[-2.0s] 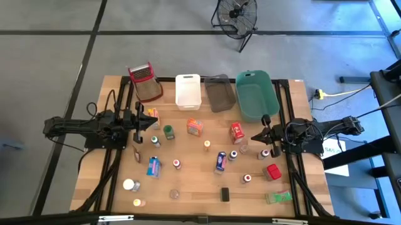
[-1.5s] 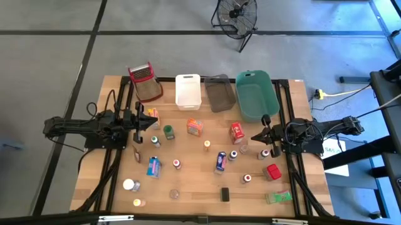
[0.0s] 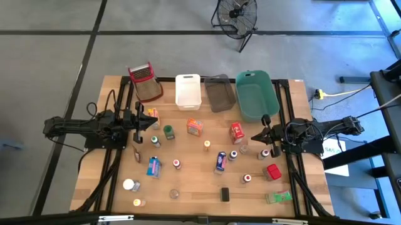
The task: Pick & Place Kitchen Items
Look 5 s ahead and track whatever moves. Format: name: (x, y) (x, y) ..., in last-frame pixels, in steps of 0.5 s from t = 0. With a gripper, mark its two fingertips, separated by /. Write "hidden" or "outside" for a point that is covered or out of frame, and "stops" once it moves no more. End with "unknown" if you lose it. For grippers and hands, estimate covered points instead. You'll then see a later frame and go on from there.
red carton: (236, 133) (236, 133) (236, 133) (236, 133) (236, 133) (236, 133) (236, 133) (236, 133) (236, 133) (242, 123) (255, 99)
robot's right gripper: (251, 139)/(251, 139) (251, 139)/(251, 139) (252, 135)/(252, 133) (251, 130)/(251, 118) (239, 125)/(244, 115) (232, 128)/(241, 121) (233, 132)/(242, 125) (231, 133)/(241, 127) (234, 132)/(239, 129) (236, 127)/(239, 125) (251, 93)/(255, 92)

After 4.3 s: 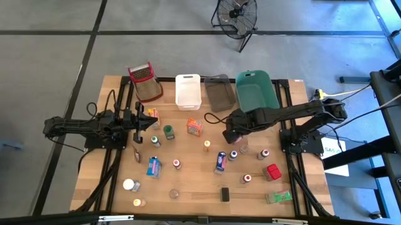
red carton: (236, 133) (250, 109) (260, 88) (259, 82) (260, 85) (258, 87) stops
robot's right gripper: (233, 130)/(236, 129) (245, 107)/(249, 106) (261, 80)/(265, 79) (259, 78)/(262, 78) (258, 81)/(261, 80) (255, 85)/(259, 84) (253, 85)/(260, 84) (254, 85)/(261, 84) (256, 79)/(264, 77) (250, 75)/(258, 73) (241, 109)/(247, 102)

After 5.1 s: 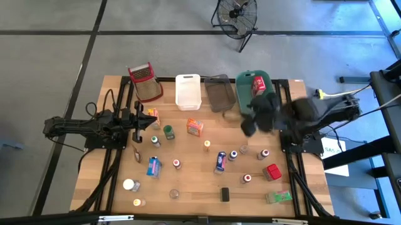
robot's left gripper: (158, 118)/(158, 119) (158, 121)/(157, 123) (162, 122)/(160, 133) (166, 132)/(162, 142) (174, 141)/(172, 151) (174, 138)/(172, 148) (177, 130)/(177, 140) (177, 134)/(175, 147) (173, 129)/(173, 143) (169, 117)/(171, 130) (169, 118)/(170, 131)
robot's right gripper: (239, 115)/(246, 108) (229, 134)/(235, 126) (225, 133)/(230, 124) (224, 147)/(228, 137) (223, 142)/(227, 132) (223, 134)/(227, 125) (222, 127)/(227, 118) (222, 128)/(227, 119) (222, 131)/(226, 122) stops

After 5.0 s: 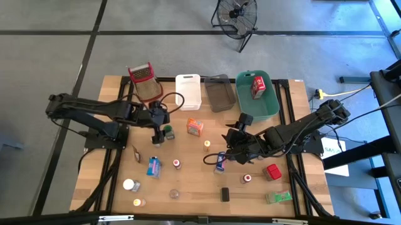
robot's left gripper: (169, 118)/(170, 131) (167, 120)/(168, 132) (167, 122)/(169, 134) (167, 122)/(168, 133) (168, 123)/(164, 135) (171, 125)/(167, 137) (172, 128)/(167, 139) (173, 130)/(168, 141) stops

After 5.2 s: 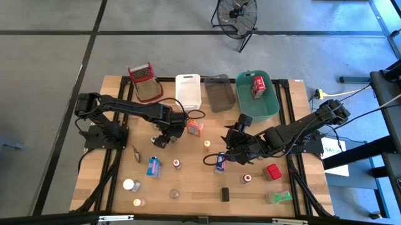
green-lidded spice jar: (172, 136) (172, 131) (175, 111) (180, 80) stops
robot's left gripper: (174, 131)/(169, 140) (171, 129)/(168, 137) (176, 105)/(173, 113) (180, 77)/(178, 85) (180, 75)/(180, 82) (181, 76)/(181, 82) (182, 75)/(182, 82) (181, 79)/(181, 85) (181, 78)/(181, 84) (181, 76)/(182, 84) (181, 71)/(182, 80)

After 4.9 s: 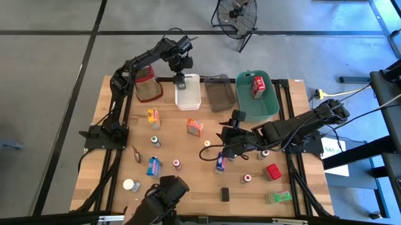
robot's left gripper: (181, 72)/(182, 81) (176, 84)/(179, 93) (168, 102)/(170, 114) (178, 117)/(178, 129) (181, 123)/(180, 135) (181, 123)/(180, 135) (180, 128)/(179, 140) stops
robot's right gripper: (217, 133)/(220, 123) (223, 133)/(227, 124) (234, 156)/(236, 146) (242, 154)/(243, 144) (238, 154)/(238, 145) (236, 156)/(235, 147) (234, 158)/(233, 149) stops

